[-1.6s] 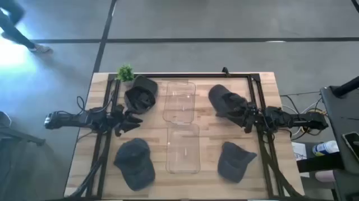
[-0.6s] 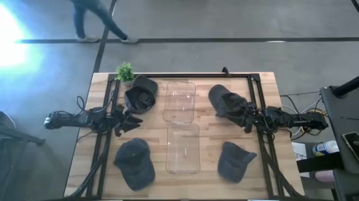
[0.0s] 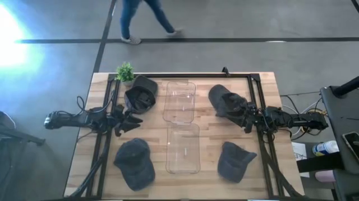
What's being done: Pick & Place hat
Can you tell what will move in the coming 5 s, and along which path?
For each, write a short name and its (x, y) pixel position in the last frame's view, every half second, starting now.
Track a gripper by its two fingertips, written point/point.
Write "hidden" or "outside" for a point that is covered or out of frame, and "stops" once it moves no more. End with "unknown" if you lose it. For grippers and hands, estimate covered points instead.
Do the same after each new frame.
black baseball cap: (228, 102) (228, 102) (228, 102) (228, 102) (228, 102) (228, 102) (228, 102) (228, 103) (225, 102) (214, 97) (192, 90)
robot's right gripper: (228, 118)/(226, 113) (228, 117)/(226, 113) (231, 101)/(229, 101) (229, 94)/(236, 92) (226, 97)/(233, 94) (228, 99)/(232, 92) (227, 101)/(230, 93) (231, 102)/(233, 96) (228, 100)/(229, 98) (224, 96)/(224, 96) (191, 84)/(191, 84)

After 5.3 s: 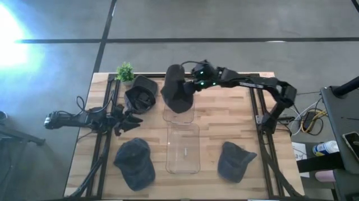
black baseball cap: (177, 90) (177, 103) (183, 105) stops
black baseball cap: (141, 95) (141, 95) (141, 95) (141, 95) (141, 95) (141, 95) (141, 95) (141, 95) (140, 96) (142, 96) (152, 91)
robot's left gripper: (142, 121)/(140, 125) (142, 120)/(140, 119) (138, 103)/(137, 103) (140, 110)/(143, 113) (146, 105)/(150, 108) (137, 106)/(139, 113) (131, 96)/(130, 101) (133, 100)/(130, 105) (130, 103)/(128, 107) (130, 106)/(129, 106) (149, 91)/(149, 92)
robot's right gripper: (184, 89)/(184, 89) (183, 104)/(184, 104) (187, 101)/(191, 100) (195, 93)/(199, 90) (202, 95)/(206, 90) (202, 96)/(205, 91) (201, 101)/(203, 95) (202, 102)/(204, 96) (202, 102)/(204, 96) (202, 102)/(204, 96) (209, 98)/(213, 93)

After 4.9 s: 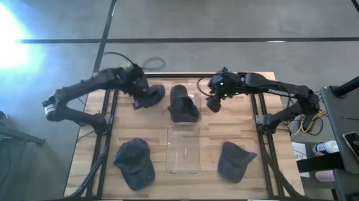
black baseball cap: (147, 94) (173, 82) (178, 86) (183, 91) (185, 94) (184, 97) (182, 98) stops
robot's left gripper: (146, 95)/(146, 95) (166, 70)/(166, 70) (189, 76)/(188, 76) (183, 94)/(184, 94) (180, 98)/(180, 98) (179, 98)/(179, 99) (163, 95)/(164, 96) (175, 101)/(176, 102) (180, 105)/(181, 107) (182, 109)/(182, 111) (182, 120)/(183, 122)
robot's right gripper: (207, 99)/(210, 94) (210, 98)/(214, 94) (216, 98)/(219, 95) (214, 102)/(217, 99) (196, 103)/(199, 99) (188, 110)/(192, 106) (189, 110)/(192, 106) (191, 108)/(194, 104) (226, 138)/(227, 132) (241, 161)/(241, 154) (240, 170)/(239, 163)

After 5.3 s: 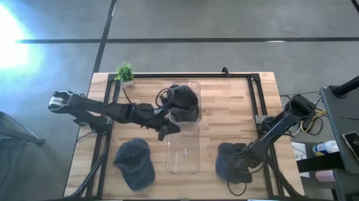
navy baseball cap: (233, 162) (224, 158) (205, 147) (189, 144) (183, 151) stops
robot's left gripper: (180, 128)/(181, 130) (160, 135)/(160, 138) (137, 141)/(137, 144) (127, 148)/(128, 151) (130, 156)/(130, 159) (132, 157)/(133, 159) (138, 150)/(138, 153) (130, 135)/(131, 139) (149, 142)/(146, 148) (146, 147)/(142, 153) (146, 150)/(143, 156)
robot's right gripper: (238, 171)/(238, 164) (230, 166)/(231, 166) (208, 153)/(208, 153) (177, 150)/(177, 150) (176, 156)/(177, 156) (181, 159)/(184, 154) (188, 159)/(191, 153) (199, 156)/(201, 149) (205, 162)/(206, 155) stops

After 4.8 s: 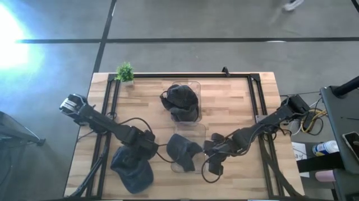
navy baseball cap: (183, 152) (183, 152) (183, 152) (183, 152) (183, 152) (185, 152) (184, 154) (180, 153) (173, 152) (173, 153) (177, 156)
navy baseball cap: (132, 167) (136, 163) (140, 159) (154, 144) (172, 147) (180, 149) (179, 150) (176, 149) (171, 145) (170, 147) (171, 148)
clear plastic bin: (188, 148) (188, 148) (188, 148) (188, 148) (188, 148) (188, 149) (188, 151) (182, 151) (175, 149) (174, 149) (178, 150)
robot's left gripper: (146, 153)/(143, 158) (146, 150)/(142, 154) (142, 149)/(142, 149) (153, 135)/(153, 135) (176, 139)/(176, 139) (188, 137)/(188, 137) (190, 134)/(190, 134) (194, 132)/(194, 132) (188, 131)/(188, 131) (181, 138)/(181, 138) (182, 140)/(182, 140)
robot's right gripper: (207, 162)/(208, 154) (207, 162)/(208, 154) (207, 158)/(208, 150) (209, 150)/(211, 143) (211, 150)/(213, 143) (205, 151)/(207, 143) (194, 150)/(196, 144) (187, 148)/(190, 141) (184, 145)/(186, 139) (184, 148)/(186, 142) (189, 147)/(192, 141)

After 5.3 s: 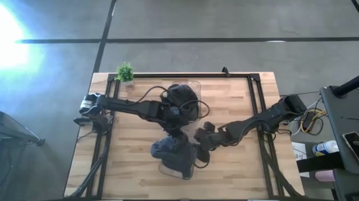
robot's left gripper: (182, 137)/(183, 140) (179, 133)/(180, 138) (160, 109)/(163, 114) (160, 117)/(160, 121) (151, 112)/(150, 116) (144, 110)/(142, 114) (144, 111)/(142, 115) (145, 120)/(145, 123) (141, 119)/(140, 123) stops
robot's right gripper: (193, 146)/(195, 140) (193, 144)/(195, 137) (208, 135)/(209, 128) (227, 128)/(228, 123) (226, 125)/(225, 119) (222, 127)/(222, 121) (222, 128)/(222, 123) (226, 117)/(226, 112) (228, 112)/(229, 107) stops

